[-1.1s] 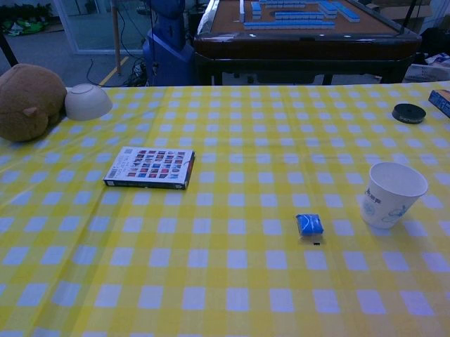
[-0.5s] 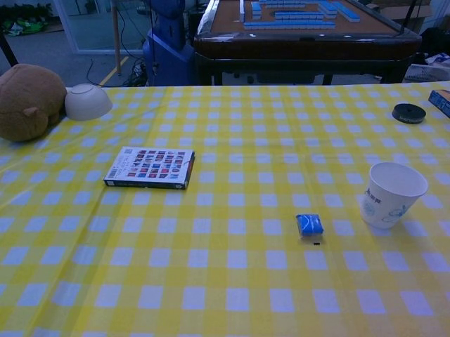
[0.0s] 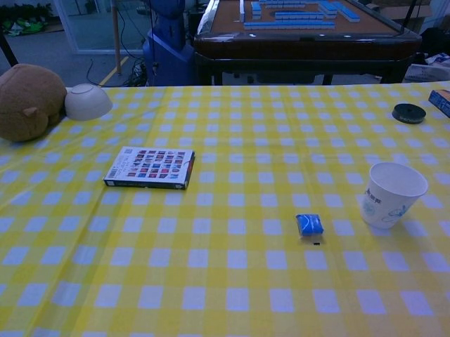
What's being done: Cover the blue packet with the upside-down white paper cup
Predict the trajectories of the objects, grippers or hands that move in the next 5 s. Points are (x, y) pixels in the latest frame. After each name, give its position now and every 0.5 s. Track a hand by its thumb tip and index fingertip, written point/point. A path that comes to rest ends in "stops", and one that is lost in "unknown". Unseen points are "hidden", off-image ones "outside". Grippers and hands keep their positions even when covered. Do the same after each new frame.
white paper cup: (391, 195) (391, 195) (391, 195) (393, 194) (403, 183) (396, 163) (378, 152) (364, 168) (354, 164) stops
grey robot hand: outside (449, 181)/(402, 125) (429, 199)/(371, 143) (405, 207)/(362, 160) (396, 202)/(399, 176) (393, 174)/(399, 147) (398, 146)/(379, 111) (413, 147)/(379, 82) (408, 152)/(364, 101) (377, 161)/(330, 122) (365, 177)/(324, 145)

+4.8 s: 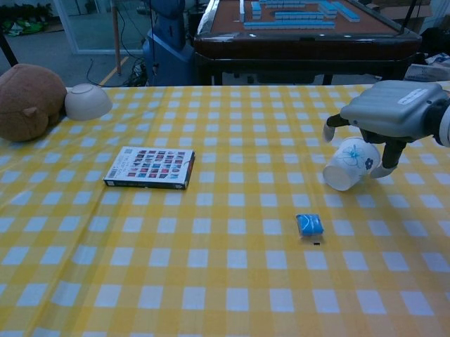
white paper cup: (352, 163) (352, 163) (352, 163) (340, 157) (325, 151) (317, 159) (309, 190) (304, 206) (308, 212) stops
grey robot hand: (371, 175)/(327, 140) (356, 181)/(319, 153) (353, 180)/(331, 157) (344, 171)/(326, 143) (335, 154)/(321, 123) (333, 156)/(322, 123) (323, 186)/(312, 154) (316, 202)/(305, 172) (319, 207)/(293, 169) (341, 207)/(303, 158) (429, 181)/(404, 126)

